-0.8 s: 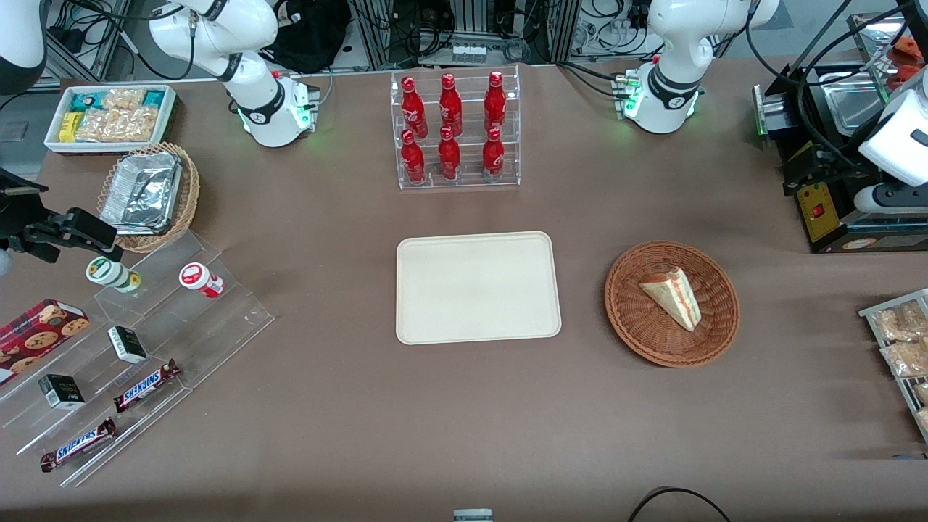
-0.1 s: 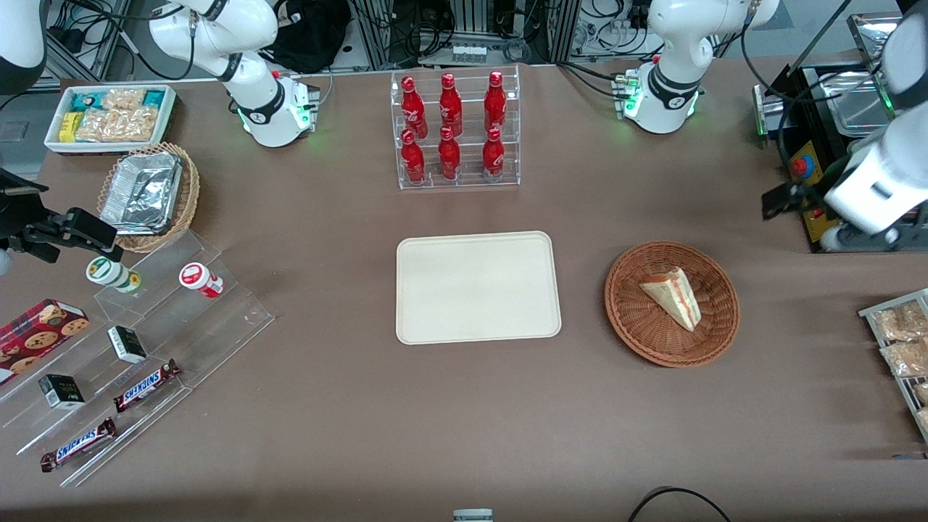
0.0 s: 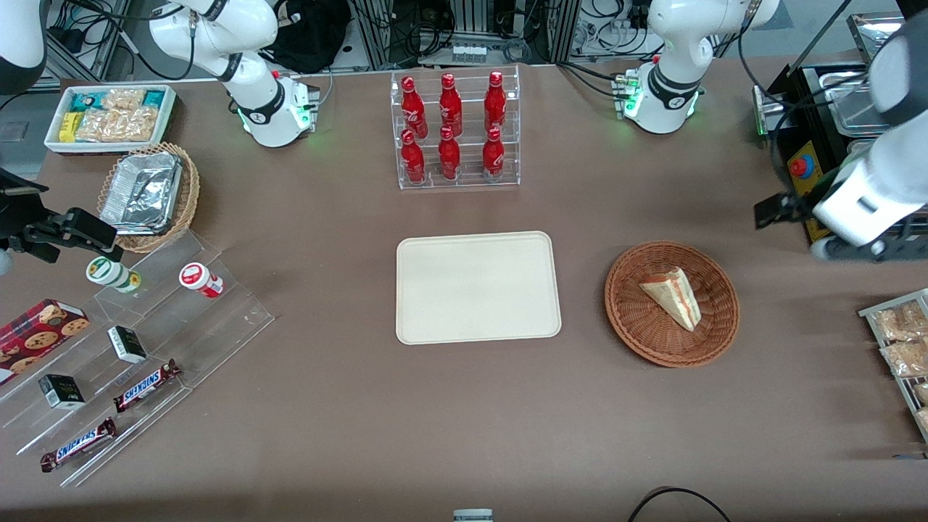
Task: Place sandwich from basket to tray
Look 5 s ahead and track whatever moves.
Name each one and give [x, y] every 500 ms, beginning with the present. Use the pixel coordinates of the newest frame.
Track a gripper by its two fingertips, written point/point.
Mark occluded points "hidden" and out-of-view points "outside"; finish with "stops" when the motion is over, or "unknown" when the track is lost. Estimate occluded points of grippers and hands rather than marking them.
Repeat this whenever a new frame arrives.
triangular sandwich: [673, 297] [673, 297] [673, 297] [673, 297] [674, 299] [671, 299] [650, 284] [600, 278] [530, 277] [486, 278] [483, 280]
gripper: [760, 223]/[816, 223] [722, 261]/[769, 254] [672, 282]/[708, 265] [661, 289]/[692, 269] [660, 294]/[681, 279] [676, 290]/[682, 286] [677, 270]/[685, 266] [586, 251]/[593, 249] [511, 248]/[518, 248] [484, 254]/[491, 254] [481, 259]/[488, 259]

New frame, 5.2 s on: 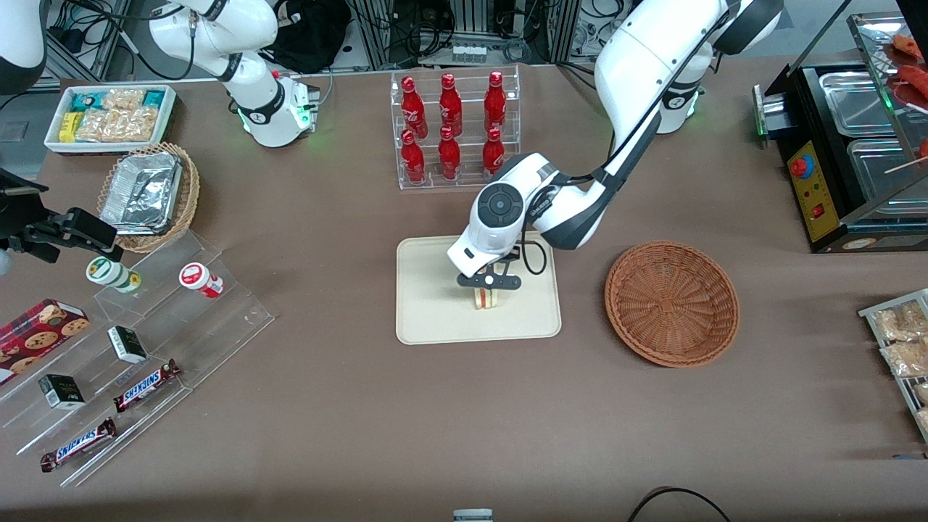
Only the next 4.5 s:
gripper: [482, 261]/[490, 262] [474, 265]/[495, 266] [476, 268]/[517, 265] [562, 267]/[608, 251] [656, 256]/[705, 236] [737, 242]/[790, 227] [757, 237]/[812, 223] [757, 219]/[813, 208] [764, 196]/[822, 189] [765, 199]/[824, 192]

